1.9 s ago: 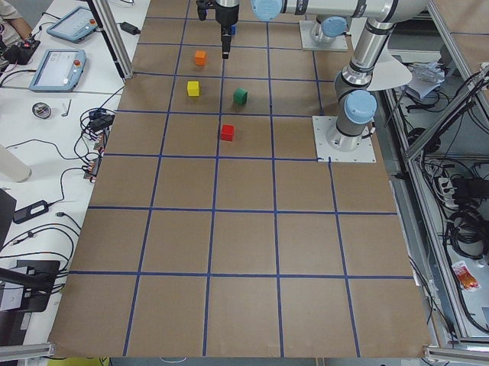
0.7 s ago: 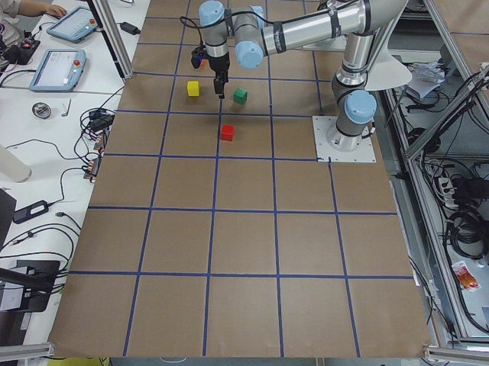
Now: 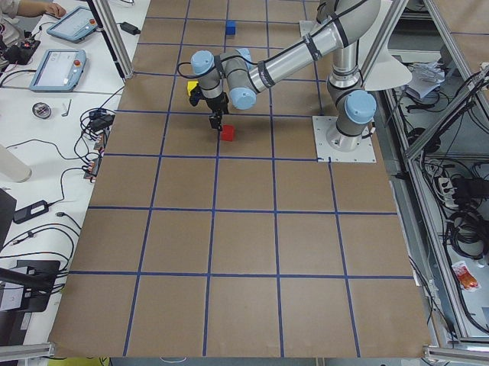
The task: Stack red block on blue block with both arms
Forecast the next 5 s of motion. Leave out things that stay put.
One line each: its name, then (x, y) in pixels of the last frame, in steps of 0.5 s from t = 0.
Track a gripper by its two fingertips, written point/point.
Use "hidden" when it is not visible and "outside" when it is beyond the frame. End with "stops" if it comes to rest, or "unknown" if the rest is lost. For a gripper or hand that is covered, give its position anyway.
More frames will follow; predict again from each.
red block: (227, 133) (226, 133) (225, 124) (221, 100) (218, 76) (217, 67) (219, 71) stops
robot's left gripper: (221, 130)/(227, 115) (226, 140)/(232, 126) (219, 131)/(222, 122) (208, 90)/(210, 81) (213, 70)/(215, 62) (219, 75)/(220, 67) (217, 75)/(218, 63) (207, 55)/(210, 41) (213, 42)/(219, 28) (220, 50)/(225, 36) (224, 59)/(228, 45)
robot's right gripper: outside outside outside outside outside outside outside outside (235, 13)/(238, 3) (222, 39)/(227, 29) (214, 59)/(220, 49)

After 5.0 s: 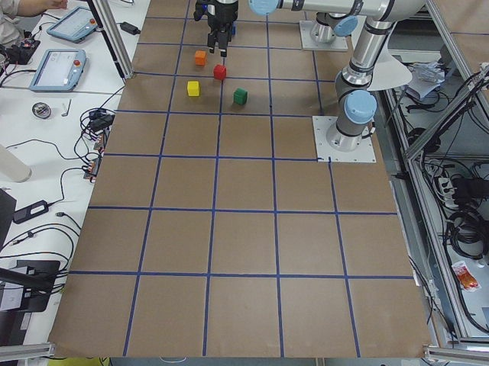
robot's right gripper: (214, 57)/(220, 47) (216, 73)/(221, 62) (220, 78)/(224, 68) (224, 77)/(227, 70) (225, 57)/(228, 50) (231, 28)/(233, 21) (238, 15)/(238, 10) (236, 15)/(236, 10) (232, 20)/(231, 14) (231, 22)/(231, 17) (234, 24)/(233, 19)

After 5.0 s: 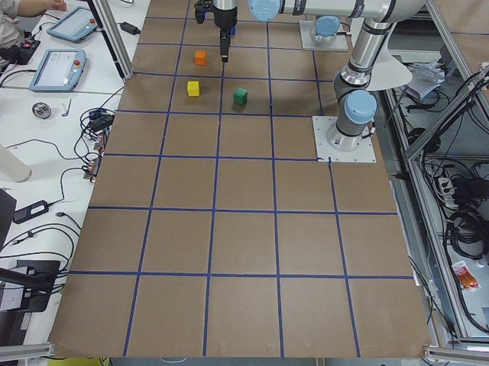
robot's right gripper: (234, 24)/(233, 19) (234, 23)/(234, 18) (235, 24)/(234, 18) (235, 24)/(235, 19) (235, 24)/(235, 17) (235, 22)/(234, 13) outside outside outside outside outside

